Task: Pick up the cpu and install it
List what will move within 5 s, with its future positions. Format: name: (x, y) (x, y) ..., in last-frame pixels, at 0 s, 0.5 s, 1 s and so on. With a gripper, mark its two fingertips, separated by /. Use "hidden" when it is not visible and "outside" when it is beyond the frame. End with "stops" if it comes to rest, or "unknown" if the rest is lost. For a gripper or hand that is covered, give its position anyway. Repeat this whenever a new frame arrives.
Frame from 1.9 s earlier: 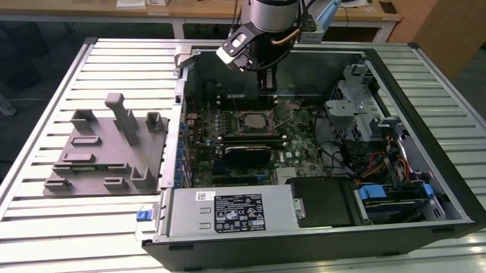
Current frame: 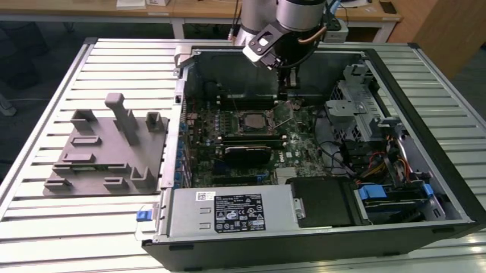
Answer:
gripper: (280, 99)/(280, 99) (286, 99)/(286, 99) (290, 100)/(290, 100) (294, 101)/(294, 101) (298, 102)/(298, 102) (298, 104)/(298, 104) (298, 106)/(298, 106) (298, 108)/(298, 108) (298, 109)/(298, 109) (294, 109)/(294, 109) (288, 109)/(288, 109)

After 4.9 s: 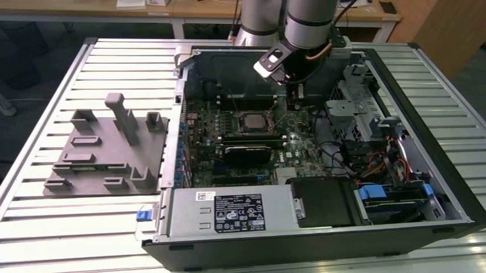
metal CPU socket lever: (279, 121) (277, 120) (275, 119) (272, 119) (271, 118) stops
gripper: (289, 109)/(289, 109) (283, 109)/(283, 109) (278, 109)/(278, 109) (275, 109)/(275, 109) (274, 109)/(274, 109) (274, 109)/(274, 109) (274, 110)/(274, 110) (273, 110)/(273, 110) (273, 110)/(273, 110) (269, 110)/(269, 110) (265, 110)/(265, 110)

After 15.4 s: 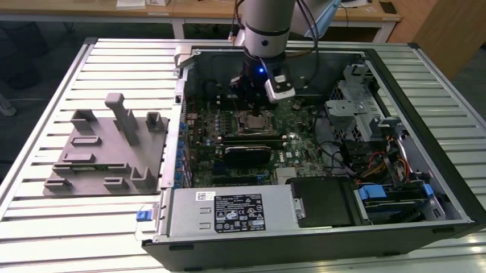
gripper: (256, 114)/(256, 114) (256, 115)/(256, 115) (256, 115)/(256, 115) (256, 115)/(256, 115) (257, 116)/(256, 116) (255, 117)/(255, 117) (252, 117)/(252, 117) (250, 117)/(250, 117) stops

